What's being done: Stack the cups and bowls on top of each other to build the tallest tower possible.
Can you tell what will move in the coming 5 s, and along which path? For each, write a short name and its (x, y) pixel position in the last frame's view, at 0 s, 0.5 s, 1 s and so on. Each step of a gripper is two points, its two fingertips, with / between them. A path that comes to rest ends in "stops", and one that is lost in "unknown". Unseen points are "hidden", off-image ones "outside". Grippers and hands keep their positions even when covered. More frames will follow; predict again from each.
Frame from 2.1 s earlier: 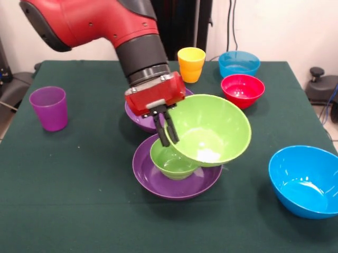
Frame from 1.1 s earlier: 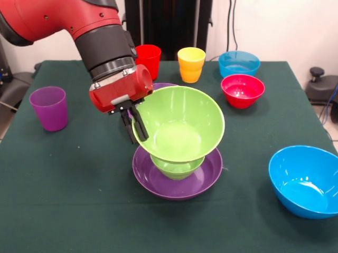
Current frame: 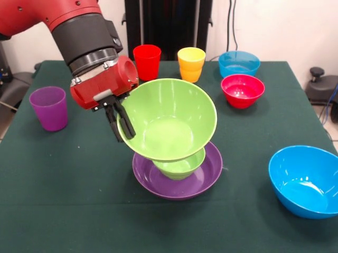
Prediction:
large green bowl: (167, 120) (160, 122) (156, 119) (151, 117) (148, 117) (148, 116) (147, 109) (143, 104) (149, 106) (171, 116) (185, 120)
gripper: (129, 137)/(129, 137) (122, 139)/(122, 139) (116, 137)/(116, 137) (108, 135)/(108, 135) (107, 135)/(107, 135) (107, 134)/(107, 134) (105, 127)/(105, 127) (95, 120)/(95, 120) (102, 120)/(102, 120) (130, 130)/(130, 130) (149, 132)/(149, 132)

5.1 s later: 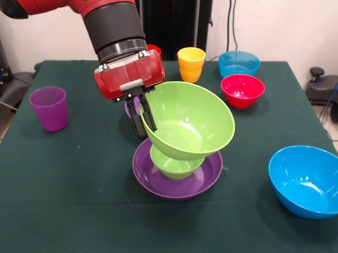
large green bowl: (187, 121) (182, 122) (181, 123) (186, 124) (198, 127) (207, 129) (203, 130) (190, 130) (170, 140) (161, 153) (157, 154)
gripper: (149, 132)/(149, 132) (144, 133)/(144, 133) (145, 134)/(145, 134) (147, 134)/(147, 134) (166, 139)/(166, 139) (173, 140)/(173, 140) (170, 140)/(170, 140) (155, 140)/(155, 140) (138, 140)/(138, 140) (146, 136)/(124, 143) (154, 136)/(131, 143)

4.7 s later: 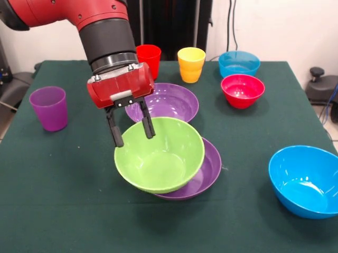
gripper: (148, 136)/(126, 143) (158, 137)/(135, 143) (169, 135)/(145, 142) (164, 138)/(137, 145) (236, 163)/(204, 169) outside/(307, 175) outside/(321, 167) (270, 175)/(243, 172) (222, 198)/(197, 192) (227, 208)/(204, 203) (257, 198)/(235, 194)

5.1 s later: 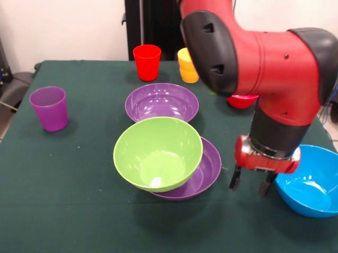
large blue bowl: (313, 181) (316, 180) (316, 180) (316, 180) (316, 180) (316, 180) (316, 180) (315, 174) (312, 177) (314, 184) (311, 188)
gripper: (261, 193)/(240, 189) (274, 184)/(251, 180) (277, 184)/(253, 180) (272, 183)/(247, 178) (289, 171)/(265, 167) (324, 159)/(301, 157) (337, 159)/(315, 157) (320, 181)/(299, 180) (314, 187)/(293, 185) (317, 195)/(296, 193) (315, 200)/(294, 197)

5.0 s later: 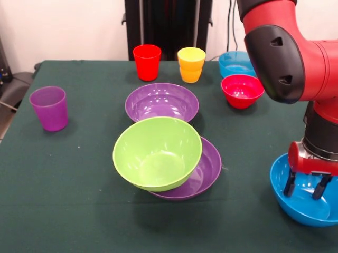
large blue bowl: (311, 189) (296, 179) (268, 160) (229, 128) (206, 115) (203, 114) stops
shallow purple bowl: (162, 107) (162, 107) (162, 107) (158, 106) (140, 103) stops
gripper: (315, 200)/(293, 197) (308, 195)/(287, 193) (270, 163)/(251, 160) (223, 134)/(206, 129) (202, 122)/(186, 117) (203, 117)/(186, 112) (205, 103)/(188, 97) (199, 79)/(181, 73) (164, 78)/(147, 71) (145, 90)/(129, 83) (150, 104)/(134, 99)

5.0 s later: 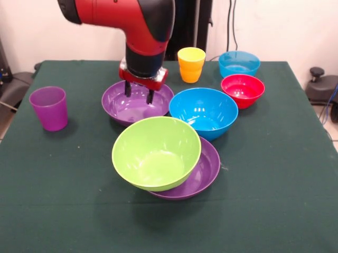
large blue bowl: (203, 114) (203, 114) (203, 114) (203, 114) (203, 114) (205, 114) (204, 107) (206, 106) (208, 105) (215, 103) (227, 107)
shallow purple bowl: (138, 102) (138, 102) (138, 102) (138, 102) (138, 102) (138, 102) (162, 87) (158, 89) (158, 90) (151, 96) (134, 101)
gripper: (150, 104)/(134, 99) (153, 105)/(138, 101) (151, 96)/(136, 91) (156, 94)/(139, 89) (171, 98)/(154, 94) (184, 108)/(168, 105) (195, 117)/(179, 114) (195, 117)/(179, 115) (195, 118)/(179, 116) (187, 117)/(182, 116) (165, 105)/(165, 105)

